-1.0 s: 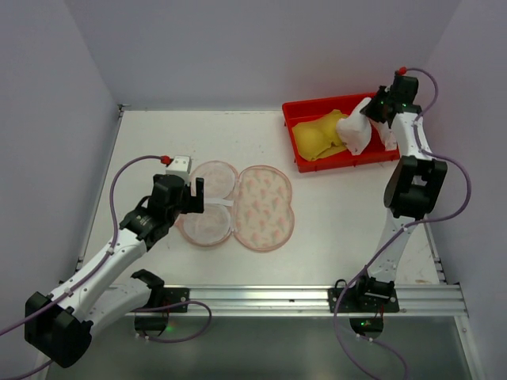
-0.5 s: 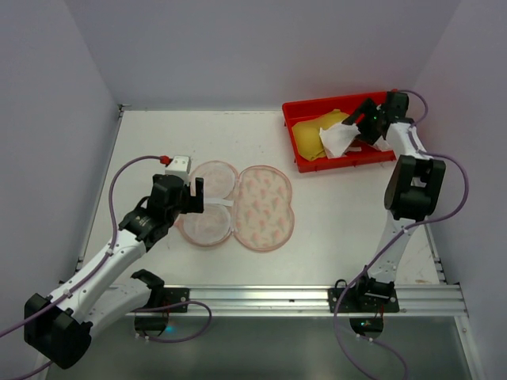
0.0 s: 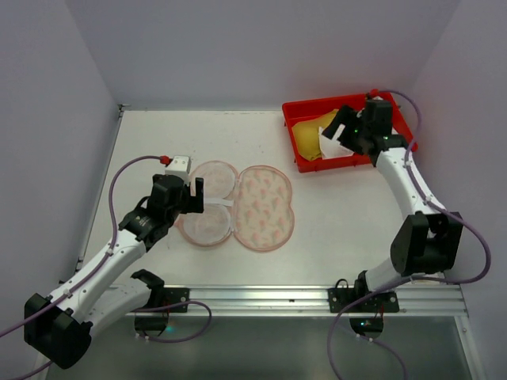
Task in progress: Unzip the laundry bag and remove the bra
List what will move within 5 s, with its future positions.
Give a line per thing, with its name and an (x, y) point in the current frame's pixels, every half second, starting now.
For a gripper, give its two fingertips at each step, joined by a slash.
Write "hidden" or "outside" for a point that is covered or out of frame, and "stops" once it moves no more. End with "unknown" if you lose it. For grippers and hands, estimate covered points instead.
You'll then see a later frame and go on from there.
pink patterned mesh laundry bag: (236, 207) (236, 207) (236, 207) (246, 203) (243, 200) (239, 199) stops
robot's left gripper: (175, 193)/(201, 196) (173, 193)/(199, 195) (172, 193)/(199, 195) (172, 193)/(198, 195) (172, 193)/(198, 195) (172, 193)/(198, 195) (172, 193)/(199, 195) (172, 193)/(198, 195) (169, 191)/(196, 192) (157, 186)/(186, 185) (119, 186)/(149, 180)
robot's right gripper: (324, 134)/(344, 144) (285, 202)/(302, 204) (286, 208)/(288, 208) (295, 195)/(295, 195) (287, 175)/(287, 175) (252, 181)/(252, 181) (226, 180)/(227, 180) (212, 179)/(228, 180) (288, 124)/(314, 128) (364, 152)/(394, 163) (409, 205)/(441, 208)

